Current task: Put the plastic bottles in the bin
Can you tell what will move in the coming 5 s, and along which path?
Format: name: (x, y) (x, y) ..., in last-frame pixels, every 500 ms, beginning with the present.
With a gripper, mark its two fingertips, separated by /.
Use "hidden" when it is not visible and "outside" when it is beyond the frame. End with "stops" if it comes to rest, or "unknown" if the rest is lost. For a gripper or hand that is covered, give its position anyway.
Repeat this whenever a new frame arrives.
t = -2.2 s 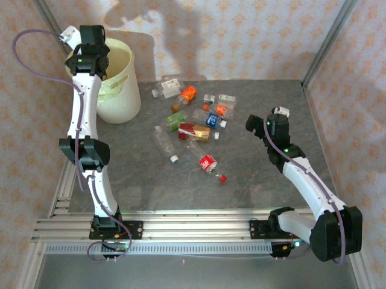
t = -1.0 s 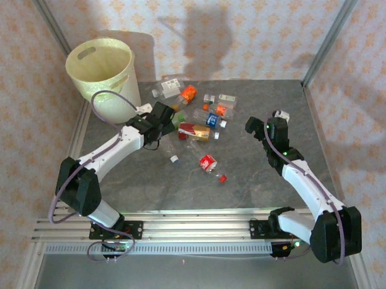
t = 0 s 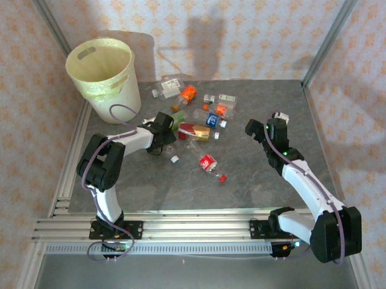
clear unlabeled bottle with white cap: (166, 144) (166, 146) (166, 143) (161, 121) (149, 95) (131, 78) (112, 62) (101, 52) hidden hidden hidden
robot's left gripper: (153, 145)/(168, 137) (156, 143)/(168, 138) (156, 141)/(168, 137) (152, 114)/(164, 109) (131, 82)/(145, 76) (101, 63)/(112, 52) (87, 53)/(92, 39) (85, 57)/(87, 42) (82, 54)/(84, 32) (79, 50)/(84, 26) (117, 61)/(135, 44)
robot's right gripper: (253, 123)/(273, 132) (252, 124)/(272, 132) (252, 124)/(271, 132) (250, 121)/(269, 130) (250, 120)/(269, 129) (250, 120)/(269, 129) (252, 120)/(271, 129) (254, 121)/(274, 130) (255, 122)/(275, 131) (254, 122)/(274, 131) (245, 123)/(263, 129)

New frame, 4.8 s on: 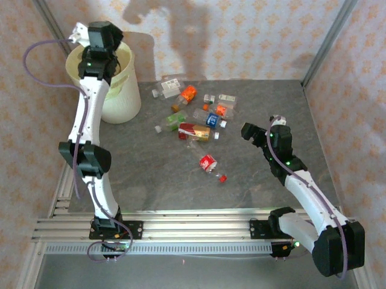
green-label bottle: (173, 122) (173, 122) (173, 122) (171, 122) (169, 123) (168, 124) (166, 123) (163, 116) (163, 100) (147, 71) hidden
cola bottle with red label and cap: (205, 160) (205, 160) (205, 160) (205, 160) (205, 160) (198, 172) (191, 182) (189, 185) (191, 176) (203, 157) (221, 144)
robot's left gripper: (95, 52)/(107, 30) (154, 72)/(178, 72) (171, 105)/(187, 116) (166, 107)/(181, 115) (165, 112)/(181, 118) (162, 121)/(176, 126) (162, 119)/(172, 121) (158, 112)/(169, 113) (157, 95)/(168, 95) (135, 63)/(148, 61) (106, 49)/(118, 42)
robot's right gripper: (247, 125)/(266, 132) (243, 123)/(261, 128) (241, 125)/(260, 128) (241, 126)/(259, 130) (240, 125)/(259, 129) (239, 126)/(257, 129) (195, 170)/(206, 154) (190, 195)/(196, 176) (190, 181)/(196, 169) (202, 163)/(211, 154) (215, 148)/(226, 143)

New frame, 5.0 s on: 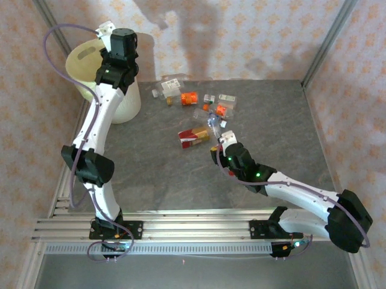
cola bottle with red label and cap: (221, 144) (223, 140) (226, 136) (226, 130) (223, 123) (220, 116) (214, 112) (207, 113) (203, 109) (191, 109) (174, 106)
robot's left gripper: (107, 49)/(118, 42) (84, 46)/(95, 38) (71, 60)/(85, 42) (89, 60)/(104, 41) (142, 65)/(161, 53) (174, 86)/(190, 82) (195, 95)/(210, 96) (203, 97)/(214, 95) (198, 93)/(208, 91) (181, 92)/(192, 89) (157, 90)/(168, 85)
robot's right gripper: (215, 148)/(226, 143) (220, 142)/(232, 140) (221, 141)/(233, 139) (224, 135)/(235, 134) (223, 126)/(232, 125) (217, 119)/(226, 117) (209, 118)/(216, 115) (202, 121)/(209, 117) (198, 124)/(213, 114) (205, 122)/(223, 113) (226, 113)/(247, 111)

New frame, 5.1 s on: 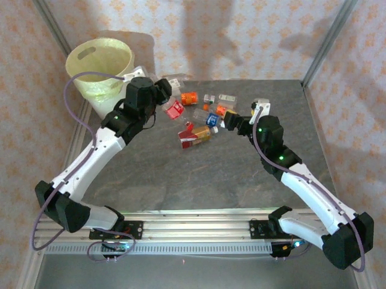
cola bottle with red label and cap: (171, 105) (144, 84) (117, 63) (103, 52) (109, 57) (115, 62) hidden hidden hidden hidden (115, 61)
robot's left gripper: (153, 89)/(164, 83) (125, 79)/(138, 72) (86, 52)/(98, 42) (65, 43)/(69, 30) (72, 38)/(79, 27) (89, 48)/(103, 37) (91, 51)/(109, 39) (94, 35)/(114, 21) (150, 72)/(174, 70) (194, 124)/(209, 137) (191, 127)/(204, 143)
robot's right gripper: (230, 111)/(252, 111) (241, 111)/(263, 116) (242, 113)/(264, 119) (244, 115)/(266, 121) (242, 116)/(264, 123) (239, 119)/(261, 125) (239, 119)/(260, 125) (240, 119)/(261, 126) (244, 117)/(264, 126) stops

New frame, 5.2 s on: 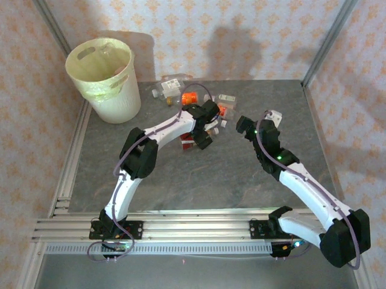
red and gold label bottle: (197, 136) (197, 138) (197, 137) (195, 135) (185, 116) (153, 74) (112, 43) hidden hidden hidden (86, 64)
robot's left gripper: (189, 128)/(202, 143) (186, 135)/(197, 147) (187, 137)/(195, 146) (186, 136)/(195, 145) (177, 121)/(189, 130) (146, 79)/(162, 81) (102, 53)/(119, 51) (76, 48)/(93, 46) (69, 53)/(89, 51) (67, 57)/(91, 53) (82, 52)/(107, 45)
robot's right gripper: (245, 118)/(266, 127) (246, 118)/(267, 127) (248, 118)/(269, 127) (248, 117)/(269, 125) (246, 117)/(267, 125) (248, 116)/(270, 124) (253, 116)/(275, 125) (253, 119)/(274, 127) stops

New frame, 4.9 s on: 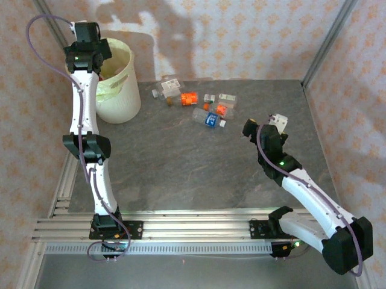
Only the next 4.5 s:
blue-label bottle: (208, 119) (208, 119) (208, 119) (208, 119) (208, 119) (208, 119) (208, 120) (202, 121) (183, 106) (143, 79)
robot's left gripper: (73, 53)/(98, 47) (129, 55)/(153, 52) (162, 93)/(183, 86) (178, 116)/(193, 101) (192, 127)/(203, 110) (196, 124)/(204, 109) (196, 122)/(203, 112) (189, 121)/(197, 114) (171, 99)/(181, 94) (121, 69)/(133, 61)
robot's right gripper: (254, 121)/(276, 130) (249, 122)/(270, 130) (248, 123)/(267, 130) (251, 124)/(271, 133) (257, 128)/(277, 137) (259, 131)/(280, 140) (259, 131)/(281, 140) (258, 131)/(279, 140) (249, 125)/(267, 131) (248, 124)/(267, 130)

